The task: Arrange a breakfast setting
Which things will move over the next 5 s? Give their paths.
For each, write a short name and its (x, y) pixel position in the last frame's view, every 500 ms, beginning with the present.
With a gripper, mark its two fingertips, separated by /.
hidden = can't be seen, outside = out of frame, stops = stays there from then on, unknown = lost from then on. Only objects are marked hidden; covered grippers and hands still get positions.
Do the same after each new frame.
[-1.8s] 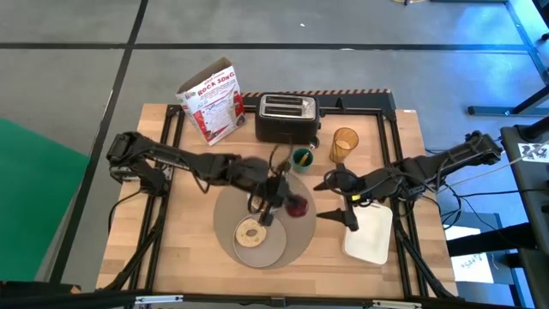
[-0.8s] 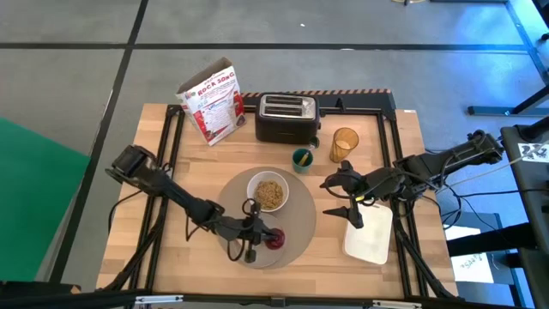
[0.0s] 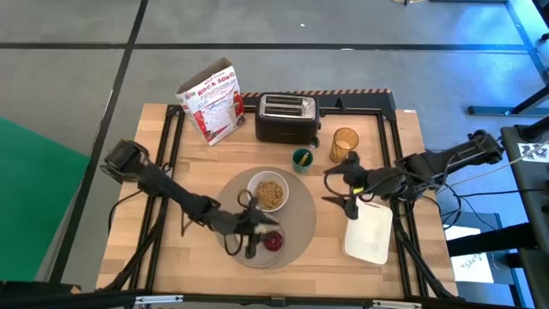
amber drinking glass: (344, 144) (344, 144) (344, 144) (344, 144) (344, 144) (347, 144) (350, 143) (353, 142) (336, 142) (318, 150) (310, 154)
robot's left gripper: (279, 224)/(279, 234) (283, 168)/(286, 178) (283, 146)/(286, 154) (281, 143)/(284, 151) (281, 143)/(284, 151) (295, 133)/(299, 141) (293, 129)/(298, 137) (296, 137)/(299, 146) (308, 134)/(309, 158) (313, 139)/(315, 162) (315, 150)/(315, 172)
robot's right gripper: (321, 197)/(324, 173) (323, 152)/(336, 139) (313, 146)/(324, 138) (314, 141)/(324, 134) (337, 128)/(348, 119) (357, 125)/(369, 119) (351, 143)/(361, 138) (358, 140)/(359, 139) (345, 133)/(345, 133) (325, 141)/(325, 141) (310, 148)/(310, 148)

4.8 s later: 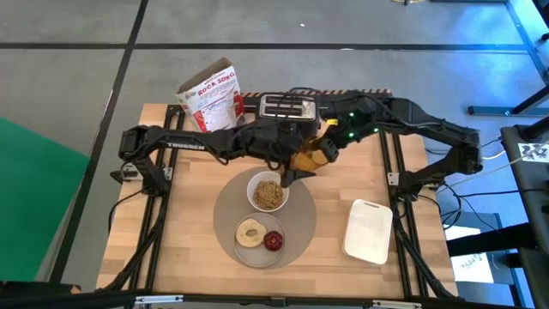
amber drinking glass: (311, 154) (306, 151) (286, 139) (245, 156) (227, 164) (232, 169) (238, 175) (238, 176) (236, 180) stops
green cup: hidden hidden (303, 159) (306, 156) (317, 156) (323, 158) stops
spoon with wooden handle: hidden hidden (309, 152) (314, 148) (322, 147) (328, 149) stops
robot's left gripper: (316, 149)/(315, 173) (315, 149)/(315, 172) (290, 127)/(294, 149) (247, 150)/(254, 170) (232, 151)/(240, 170) (239, 161)/(244, 180) (245, 167)/(250, 186) (245, 169)/(250, 188) (245, 169)/(249, 191) (244, 172)/(247, 194) (245, 173)/(248, 196)
robot's right gripper: (312, 147)/(312, 147) (311, 146)/(311, 146) (327, 120)/(333, 113) (343, 118)/(351, 109) (337, 125)/(345, 116) (334, 124)/(342, 115) (334, 126)/(341, 117) (333, 127)/(341, 117) (333, 128)/(341, 118) (332, 128)/(339, 119) (277, 148)/(282, 141)

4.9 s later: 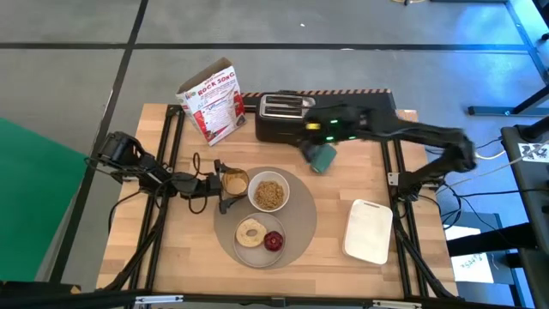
amber drinking glass: (234, 183) (238, 185) (237, 185) (238, 185) (237, 182) (228, 184) (227, 172) (235, 169) (236, 183) (235, 187) (233, 190)
robot's left gripper: (244, 172)/(248, 195) (247, 174)/(249, 197) (246, 173)/(250, 196) (247, 174)/(250, 196) (246, 170)/(249, 193) (236, 177)/(237, 201) (231, 179)/(232, 201) (215, 165)/(218, 186) (204, 145)/(212, 165) stops
robot's right gripper: (290, 142)/(296, 134) (249, 167)/(255, 161) (245, 174)/(253, 168) (247, 178)/(250, 176) (249, 174)/(250, 174) (240, 176)/(240, 176) (238, 156)/(238, 156) (242, 158)/(242, 157) (242, 175)/(242, 175) (242, 179)/(242, 179) (237, 180)/(241, 174)

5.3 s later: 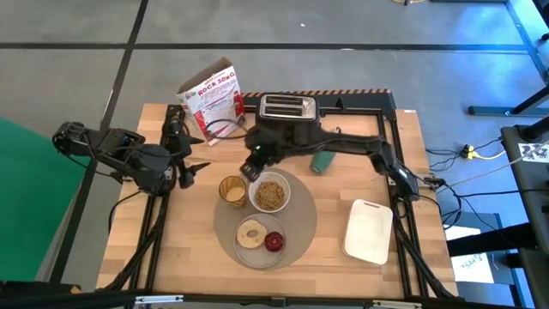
green cup: (323, 158) (323, 158) (323, 158) (323, 158) (323, 158) (323, 158) (326, 159) (333, 163) (336, 166) stops
spoon with wooden handle: (328, 149) (328, 149) (328, 149) (328, 149) (328, 149) (328, 149) (330, 149) (334, 148) (333, 141) (326, 137) (299, 140)
robot's left gripper: (204, 142)/(210, 163) (211, 140)/(219, 160) (217, 136)/(227, 154) (232, 134)/(244, 149) (248, 126)/(260, 139) (247, 124)/(260, 136) (247, 124)/(259, 136) (247, 125)/(259, 137) (248, 124)/(259, 139) (259, 126)/(266, 141) (275, 138)/(279, 145)
robot's right gripper: (247, 164)/(254, 158) (291, 141)/(299, 133) (307, 113)/(314, 106) (320, 130)/(325, 125) (340, 128)/(347, 126) (337, 129)/(344, 129) (334, 133)/(336, 133) (345, 122)/(345, 122) (360, 105)/(360, 105) (332, 111)/(332, 111) (297, 119)/(297, 119)

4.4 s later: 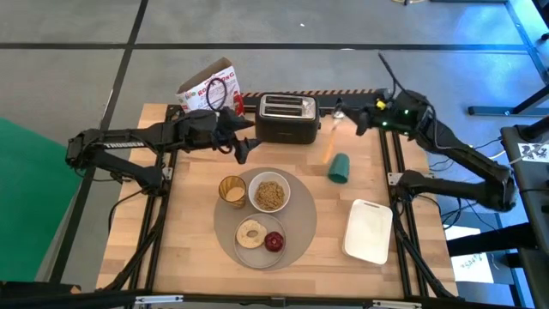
green cup: (339, 168) (338, 170) (336, 171) (337, 173) (339, 178) (341, 182) stops
spoon with wooden handle: (332, 136) (304, 139) (276, 142) (265, 139) (224, 139) (206, 165) (214, 190) (218, 199) (221, 205) (222, 208) (222, 209)
robot's left gripper: (255, 124)/(264, 139) (271, 138)/(276, 146) (277, 136)/(279, 140) (275, 138)/(276, 138) (214, 136)/(214, 136) (208, 164)/(209, 164) (217, 192)/(218, 192) (219, 198)/(220, 197) (223, 204)/(224, 204) (222, 207)/(225, 206) (216, 219)/(220, 219)
robot's right gripper: (341, 109)/(341, 109) (304, 119)/(304, 119) (281, 117)/(281, 117) (280, 117)/(280, 115) (286, 104)/(289, 98) (289, 99)/(293, 94) (290, 103)/(293, 97) stops

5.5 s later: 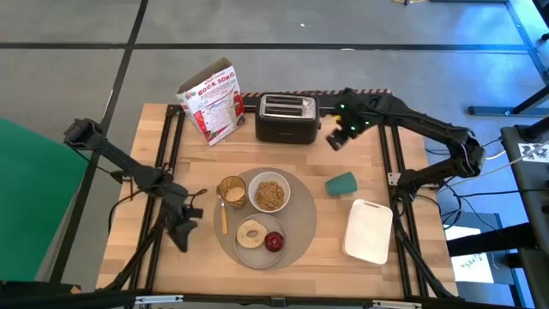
green cup: (341, 185) (341, 185) (341, 185) (342, 170) (337, 162) (330, 167) (325, 173) (320, 179) (324, 167) (330, 156) (330, 160)
robot's left gripper: (185, 251)/(187, 251) (167, 249)/(166, 248) (176, 195)/(169, 197) (220, 138)/(222, 143) (253, 139)/(255, 144) (250, 121)/(252, 126) (248, 113)/(250, 117) (245, 106)/(248, 111) (245, 110)/(248, 114) (241, 114)/(244, 119) (239, 111)/(242, 115)
robot's right gripper: (331, 141)/(336, 137) (347, 173)/(356, 168) (344, 184)/(351, 181) (341, 178)/(341, 178) (342, 165)/(342, 164) (322, 193)/(322, 193) (307, 207)/(307, 207) (313, 200)/(313, 200) (316, 172)/(316, 172) (324, 166)/(325, 165) (323, 167)/(329, 160)

